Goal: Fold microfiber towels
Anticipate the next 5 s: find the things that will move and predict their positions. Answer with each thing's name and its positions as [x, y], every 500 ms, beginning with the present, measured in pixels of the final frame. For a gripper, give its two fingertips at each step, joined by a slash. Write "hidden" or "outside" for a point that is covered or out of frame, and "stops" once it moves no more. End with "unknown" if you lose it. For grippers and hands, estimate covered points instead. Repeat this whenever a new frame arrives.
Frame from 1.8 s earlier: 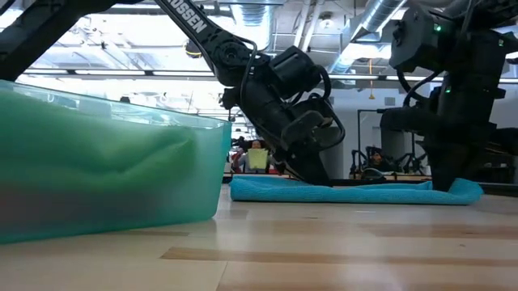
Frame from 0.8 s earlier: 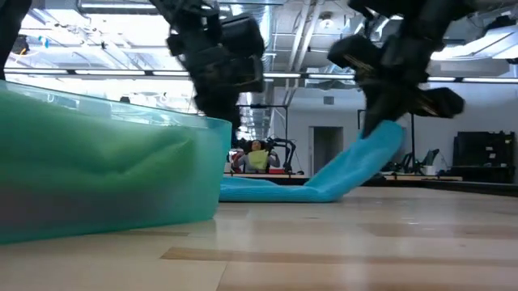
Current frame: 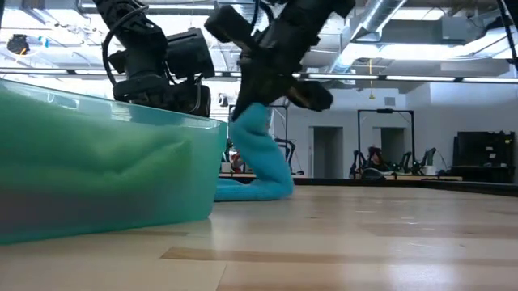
blue microfiber towel: [238, 172] [212, 175] [212, 179] stops
robot's left gripper: [170, 176]/[170, 176] [169, 177]/[169, 177] [163, 179]/[163, 179] [164, 145]/[164, 145] [187, 138]/[187, 138] [176, 180]/[176, 180] [177, 179]/[177, 179] [175, 179]/[175, 179] [180, 177]/[180, 177] [178, 178]/[178, 178] [188, 151]/[188, 151]
robot's right gripper: [237, 118]/[239, 120] [186, 136]/[190, 139] [172, 131]/[190, 145] [195, 100]/[220, 119] [249, 135]/[273, 143] [250, 163]/[272, 169] [211, 118]/[229, 129] [253, 148]/[265, 150] [207, 109]/[219, 115] [205, 162]/[215, 164] [245, 109]/[254, 113]

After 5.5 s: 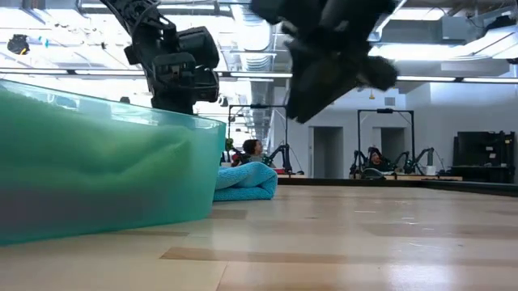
blue microfiber towel: [210, 181] [210, 181] [213, 181] [217, 176] [179, 108] [107, 34] [41, 92] [36, 132] stops
robot's left gripper: [193, 149]/[193, 137] [200, 179]/[205, 168] [201, 204]/[205, 198] [211, 189]/[212, 189] [229, 105]/[230, 104] outside [47, 81]/[48, 80] [11, 138]/[13, 130] outside/[7, 121] [13, 119]/[18, 93] outside
robot's right gripper: [286, 116]/[297, 121] [339, 108]/[350, 112] [352, 108]/[363, 112] [385, 113]/[396, 115] [413, 113]/[423, 113] [415, 112]/[423, 111] [416, 113]/[424, 111] [417, 113]/[425, 111] [397, 112]/[404, 110] [366, 76]/[374, 76] outside

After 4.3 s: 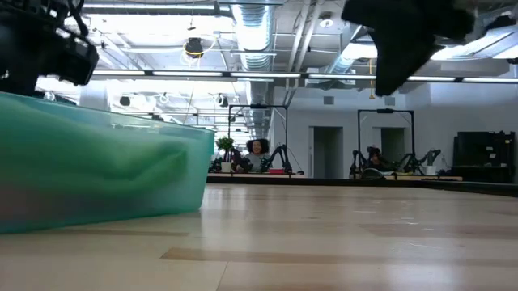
robot's left gripper: [15, 121]/[24, 90] [56, 71]/[56, 44] outside outside [114, 52]/[109, 25] [127, 57]/[113, 25] [131, 64]/[118, 38] stops
robot's right gripper: [379, 97]/[386, 96] [342, 18]/[349, 21] outside outside/[429, 0] [421, 66]/[424, 74] outside [427, 57]/[419, 65] [420, 65]/[414, 71] stops

